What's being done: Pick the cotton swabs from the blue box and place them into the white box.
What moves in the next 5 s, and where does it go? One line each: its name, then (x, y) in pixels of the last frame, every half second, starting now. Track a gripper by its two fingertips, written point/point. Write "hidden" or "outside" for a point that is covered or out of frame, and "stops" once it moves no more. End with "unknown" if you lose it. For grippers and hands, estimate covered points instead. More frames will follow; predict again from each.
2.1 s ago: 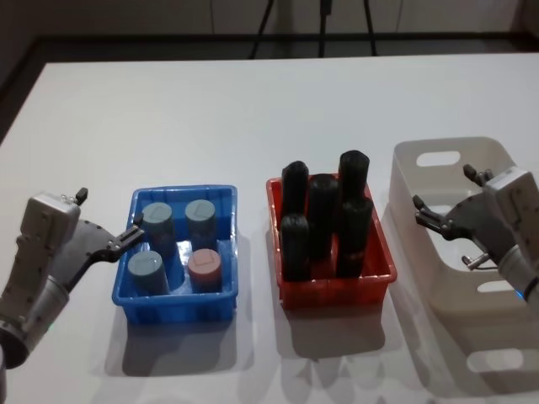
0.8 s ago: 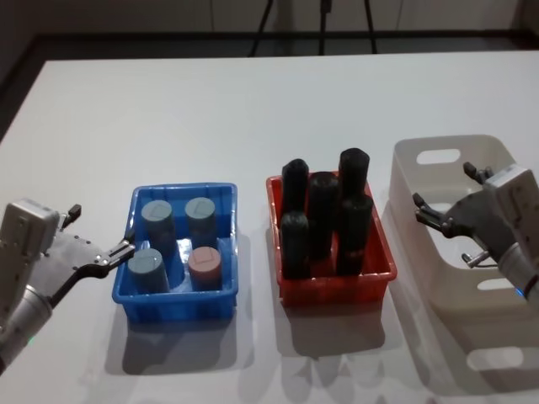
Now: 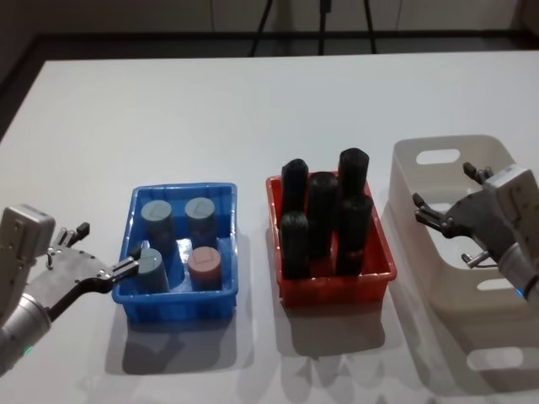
left gripper: (87, 226)/(138, 248) (92, 231)/(141, 252) (101, 237)/(150, 258) (107, 240)/(155, 260) (110, 239)/(158, 259) (117, 241)/(163, 261) (123, 244)/(168, 264) (126, 250)/(170, 270) (128, 252)/(172, 272) (131, 256)/(174, 275) (130, 256)/(174, 275)

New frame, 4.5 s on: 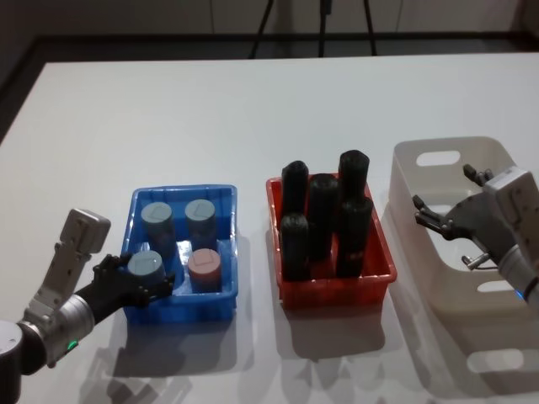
cotton swab jar with blue lid: (150, 278) (148, 277) (147, 276) (148, 276) (149, 275) (151, 274) (146, 259) (141, 244) (127, 245) (113, 247) (133, 249)
left gripper: (131, 256)/(174, 275) (130, 256)/(174, 275) (129, 257)/(174, 274) (132, 259)/(169, 274) (134, 259)/(167, 273) (136, 259)/(166, 271) (130, 244)/(160, 258) (125, 229)/(155, 246) (110, 230)/(142, 248) (95, 231)/(129, 250) (115, 232)/(147, 253)

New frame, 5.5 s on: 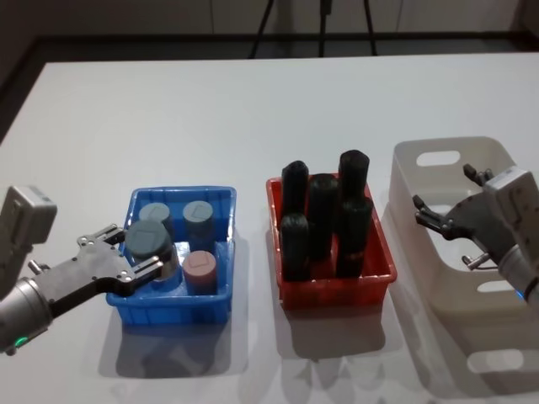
cotton swab jar with blue lid: (152, 251) (181, 247) (210, 243) (237, 242) (256, 245) (266, 250) (275, 255) stops
left gripper: (136, 233)/(165, 256) (164, 227)/(194, 254) (193, 221)/(222, 251) (221, 219)/(250, 252) (240, 221)/(269, 257) (249, 225)/(278, 261) (259, 229)/(287, 266) stops
right gripper: (415, 198)/(466, 167) (415, 197)/(466, 166) (415, 196)/(466, 165) (415, 195)/(466, 164) (415, 196)/(466, 165) (415, 197)/(466, 166) (415, 198)/(466, 167) (414, 202)/(464, 170) (413, 214)/(460, 179) (392, 231)/(434, 192) (377, 247)/(413, 201)

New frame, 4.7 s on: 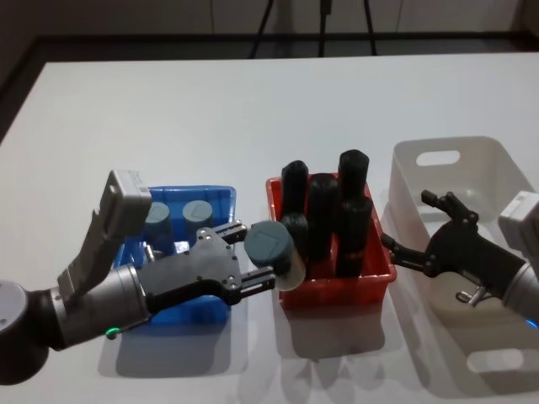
right gripper: (383, 237)/(423, 195) (373, 253)/(407, 205) (358, 270)/(388, 215) (341, 287)/(366, 226) (324, 296)/(346, 233) (301, 297)/(323, 232) (281, 294)/(304, 230) (268, 293)/(292, 230) (259, 294)/(283, 230) (253, 295)/(277, 232) (256, 290)/(277, 238)

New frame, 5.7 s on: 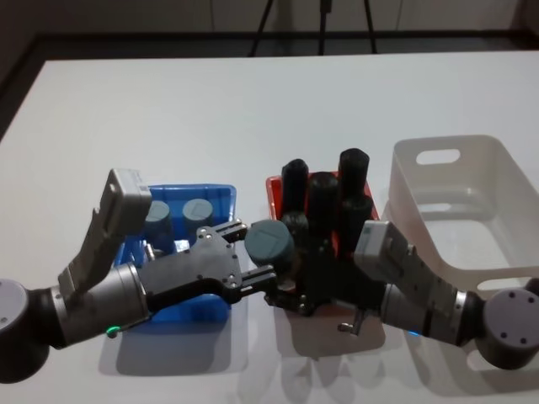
cotton swab jar with blue lid: (275, 254) (275, 254) (275, 254) (274, 255) (274, 255) (292, 244) (323, 221) (358, 205) (387, 195) (416, 185) (444, 176)
right gripper: (264, 281)/(279, 249) (265, 280)/(279, 250) (265, 279)/(279, 251) (265, 279)/(279, 251) (265, 279)/(279, 251) (281, 270)/(296, 240) (309, 249)/(330, 217) (336, 229)/(369, 196) (362, 215)/(401, 185) (388, 202)/(431, 176) (415, 190)/(460, 169)

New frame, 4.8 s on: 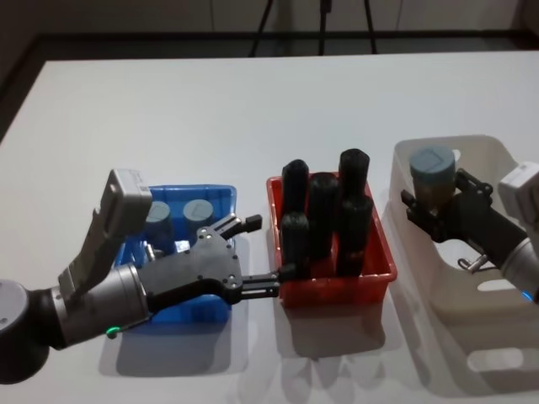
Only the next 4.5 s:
cotton swab jar with blue lid: (433, 179) (460, 170) (482, 168) (497, 168) (503, 166) (507, 164) (509, 164) (499, 176) (500, 185) (496, 174)
right gripper: (404, 194)/(449, 171) (430, 184)/(476, 166) (452, 180)/(498, 164) (469, 180)/(513, 165) (476, 178)/(518, 163) (481, 174)/(521, 160) (483, 174)/(522, 160) (475, 186)/(513, 171) (476, 195)/(514, 180) (471, 183)/(510, 171)

